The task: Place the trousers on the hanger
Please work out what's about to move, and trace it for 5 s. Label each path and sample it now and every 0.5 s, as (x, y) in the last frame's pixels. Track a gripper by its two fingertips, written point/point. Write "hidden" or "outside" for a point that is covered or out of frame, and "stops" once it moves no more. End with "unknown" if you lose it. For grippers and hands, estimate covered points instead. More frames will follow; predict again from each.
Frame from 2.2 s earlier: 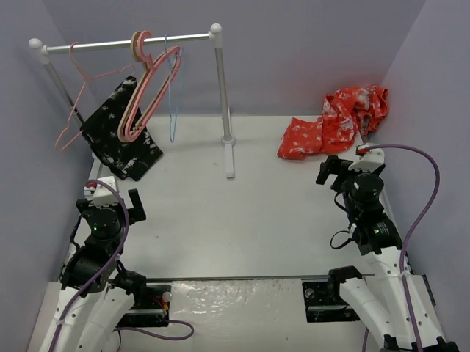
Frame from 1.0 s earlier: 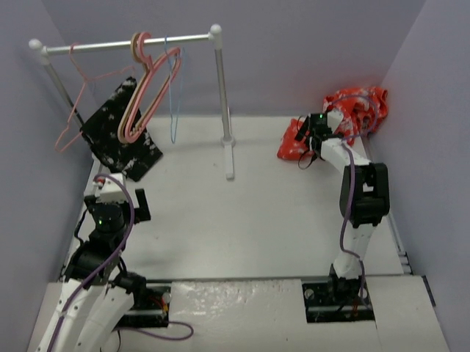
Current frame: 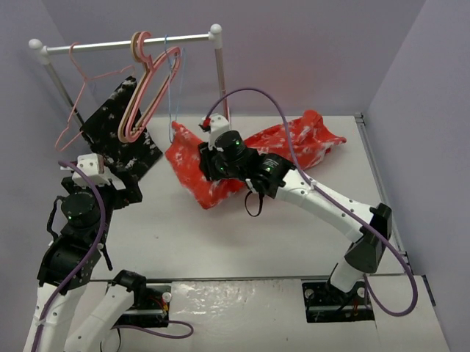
red and white tie-dye trousers: (251, 158) (245, 188) (245, 188) (248, 186) (254, 181) (258, 196) (253, 213) (253, 213) (253, 213) (269, 200) (282, 190)
robot's left gripper: (105, 179)/(137, 174) (121, 196)/(150, 190) (151, 210)/(174, 200) (166, 219)/(185, 209) (174, 198)/(175, 198) (136, 185)/(142, 181) (133, 207)/(154, 196) (136, 213)/(157, 202) (134, 217)/(156, 206) (137, 213)/(158, 203) (147, 205)/(167, 194)
robot's right gripper: (201, 165)/(207, 162) (247, 165)/(270, 163) (316, 166)/(336, 177) (316, 174)/(332, 186) (332, 174)/(333, 174) (357, 184)/(364, 194) (319, 172)/(336, 181) (280, 160)/(300, 163) (283, 159)/(292, 160) (324, 140)/(324, 140) (330, 128)/(345, 138)

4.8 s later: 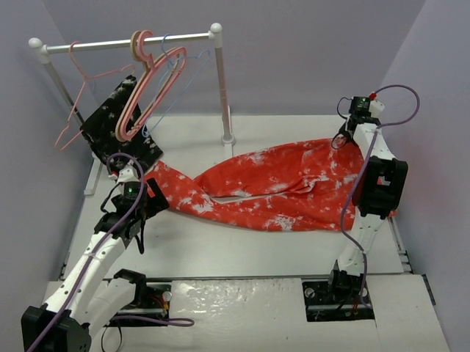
robot's left gripper: (142, 210)/(163, 200) (152, 186)/(172, 174) (166, 172)/(184, 160) (172, 177)/(177, 174) (158, 183)/(158, 182) (142, 237)/(149, 228) (145, 243)/(150, 237) (153, 221)/(153, 221) (155, 168)/(155, 168) (143, 231)/(143, 230) (133, 239)/(143, 226)
robot's right gripper: (345, 134)/(347, 136) (292, 135)/(312, 141) (290, 162)/(313, 167) (295, 167)/(318, 174) (299, 167)/(323, 173) (294, 179)/(317, 184) (262, 192)/(284, 194) (255, 181)/(275, 184) (266, 163)/(285, 168) (270, 189)/(291, 192) (271, 217)/(293, 220)

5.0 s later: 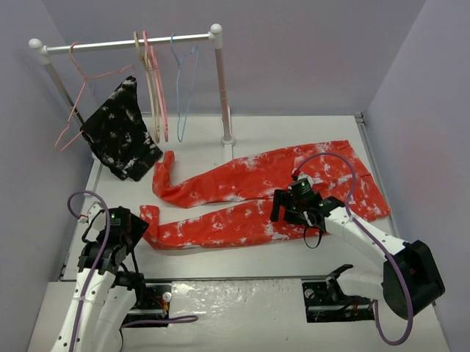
red and white tie-dye trousers: (275, 194) (275, 194) (275, 194) (277, 192) (277, 192) (271, 196) (267, 199) (266, 199) stops
robot's left gripper: (133, 237)/(143, 224) (142, 214)/(155, 206) (138, 217)/(150, 210) (151, 192)/(151, 192) (131, 206)/(131, 206) (115, 249)/(120, 242) (124, 232)/(136, 217) (167, 235)/(181, 224) (164, 212)/(177, 202) (153, 184)/(167, 175) (166, 172)/(166, 172)
robot's right gripper: (271, 218)/(293, 220) (264, 208)/(286, 209) (263, 207)/(284, 208) (263, 206)/(284, 207) (264, 202)/(285, 203) (265, 206)/(286, 207) (267, 210)/(289, 211) (276, 217)/(299, 222) (282, 212)/(304, 219) (279, 195)/(303, 198) (280, 194)/(303, 197)

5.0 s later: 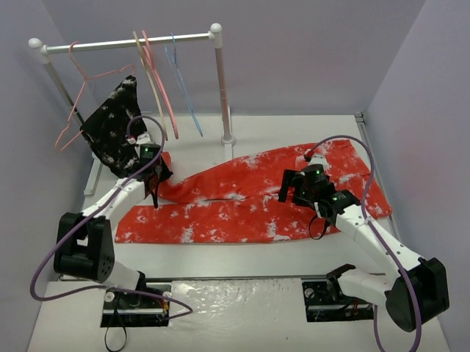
red and white tie-dye trousers: (264, 197) (258, 199) (258, 201) (258, 201) (258, 201) (257, 201) (252, 196) (253, 199) (253, 199) (257, 198) (265, 196)
robot's left gripper: (167, 172)/(167, 172) (143, 167)/(143, 167) (163, 190)/(170, 187) (143, 185)/(162, 176) (125, 198)/(141, 188) (134, 188)/(140, 184) (107, 171)/(108, 170) (105, 197)/(105, 197) (111, 202)/(111, 201) (114, 199)/(114, 199) (121, 194)/(121, 193)
robot's right gripper: (279, 194)/(303, 197) (280, 194)/(304, 197) (279, 195)/(303, 198) (279, 195)/(303, 197) (278, 195)/(302, 196) (278, 193)/(302, 194) (279, 182)/(304, 185) (283, 166)/(307, 172) (287, 149)/(308, 157) (308, 146)/(325, 158) (335, 145)/(350, 159)

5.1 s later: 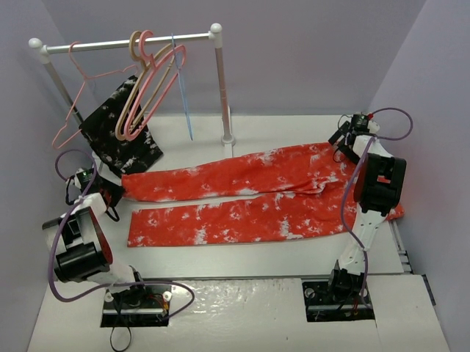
red and white tie-dye trousers: (267, 196) (267, 196) (266, 196) (265, 197) (263, 197) (262, 198) (259, 199) (259, 199) (259, 199) (259, 199) (260, 208)
robot's left gripper: (122, 194)/(124, 192) (122, 192)/(135, 176) (164, 229)/(180, 220) (153, 234)/(165, 223) (132, 251)/(143, 239) (135, 224)/(149, 212) (136, 228)/(151, 217) (148, 232)/(162, 222) (142, 201)/(157, 190) (141, 194)/(154, 184) (136, 203)/(148, 192)
robot's right gripper: (334, 145)/(350, 159) (320, 142)/(340, 156) (311, 175)/(330, 190) (308, 182)/(328, 196) (277, 199)/(300, 206) (263, 222)/(287, 223) (273, 199)/(297, 206) (315, 206)/(334, 221) (324, 164)/(343, 180) (312, 159)/(330, 172) (315, 177)/(333, 191)

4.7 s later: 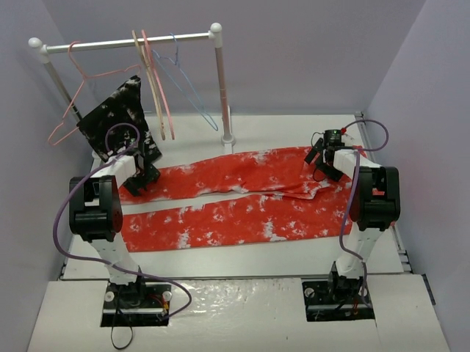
red and white tie-dye trousers: (259, 199) (261, 213) (261, 214) (261, 214) (261, 214) (261, 214) (261, 215) (259, 210) (251, 189) (251, 208) (258, 199)
robot's left gripper: (142, 194)/(154, 183) (133, 206)/(144, 194) (131, 184)/(141, 169) (139, 190)/(149, 177) (143, 193)/(145, 190) (144, 195)/(144, 195) (144, 195)/(144, 195) (137, 183)/(137, 183) (121, 155)/(121, 155) (131, 196)/(131, 196) (136, 185)/(136, 185)
robot's right gripper: (310, 165)/(329, 177) (315, 181)/(334, 195) (324, 148)/(343, 163) (320, 156)/(339, 169) (320, 153)/(339, 165) (318, 152)/(336, 164) (327, 163)/(330, 164) (327, 154)/(327, 155) (340, 123)/(340, 123) (355, 161)/(355, 161) (352, 145)/(352, 145)

